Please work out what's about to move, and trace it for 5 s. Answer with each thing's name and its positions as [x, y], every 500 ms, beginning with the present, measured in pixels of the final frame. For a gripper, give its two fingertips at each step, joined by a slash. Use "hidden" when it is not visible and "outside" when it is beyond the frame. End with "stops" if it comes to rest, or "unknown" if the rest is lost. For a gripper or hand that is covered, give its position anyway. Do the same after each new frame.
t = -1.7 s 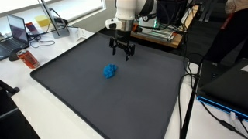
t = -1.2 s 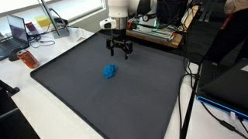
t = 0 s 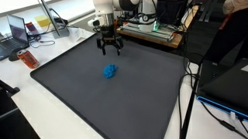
gripper: [105, 55]/[118, 55] [101, 57]/[115, 56] [100, 61]/[113, 58] [100, 60]/[113, 56] [101, 61]/[114, 57] [102, 64]/[115, 59] [100, 63]/[114, 58] [102, 62]/[116, 58] [102, 62]/[116, 58] [103, 64]/[117, 59] [104, 68]/[117, 62]

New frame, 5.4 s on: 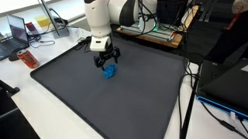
gripper: [104, 70]/[116, 63] [104, 72]/[115, 65] [104, 72]/[114, 66] [106, 71]/[110, 68] [107, 70]/[109, 69] [106, 71]/[112, 67] [100, 66]/[113, 59] [99, 55]/[114, 50] [104, 44]/[121, 42] [112, 38]/[130, 39] [118, 37]/[135, 40]

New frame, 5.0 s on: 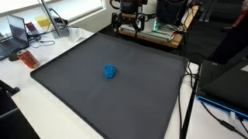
gripper: [118, 37]/[135, 40] [119, 39]/[134, 42] [120, 43]/[135, 45] [119, 49]/[133, 51] [110, 50]/[123, 51] [107, 53]/[120, 54] [107, 58]/[121, 58] [108, 60]/[121, 58] [105, 59]/[119, 56] [97, 57]/[112, 54] [93, 59]/[108, 55]

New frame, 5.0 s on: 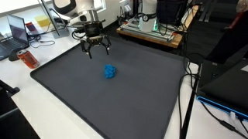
gripper: [93, 59]/[108, 55] [92, 62]/[107, 58] [95, 61]/[109, 56] [97, 61]/[112, 57] [97, 61]/[112, 58] [95, 60]/[110, 58] [95, 59]/[109, 58] [97, 58]/[111, 60] [99, 57]/[112, 61] [100, 53]/[112, 58] [103, 55]/[115, 59]

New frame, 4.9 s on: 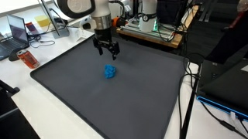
gripper: [103, 54]/[115, 59] [103, 56]/[117, 60] [106, 59]/[121, 63] [105, 63]/[120, 68] [102, 67]/[117, 71] [101, 69]/[116, 72] [102, 71]/[115, 72] [107, 72]/[113, 73] [109, 71]/[110, 71] [107, 68]/[112, 68] [105, 64]/[117, 64]

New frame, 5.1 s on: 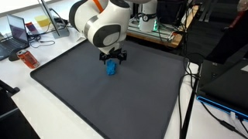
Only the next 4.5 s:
gripper: [106, 63]/[119, 63] [109, 59]/[124, 61] [116, 56]/[131, 60] [117, 54]/[132, 61] [117, 53]/[132, 61] [117, 53]/[131, 62] [117, 54]/[130, 63] [121, 57]/[134, 66] [120, 50]/[131, 60] [122, 52]/[134, 62]

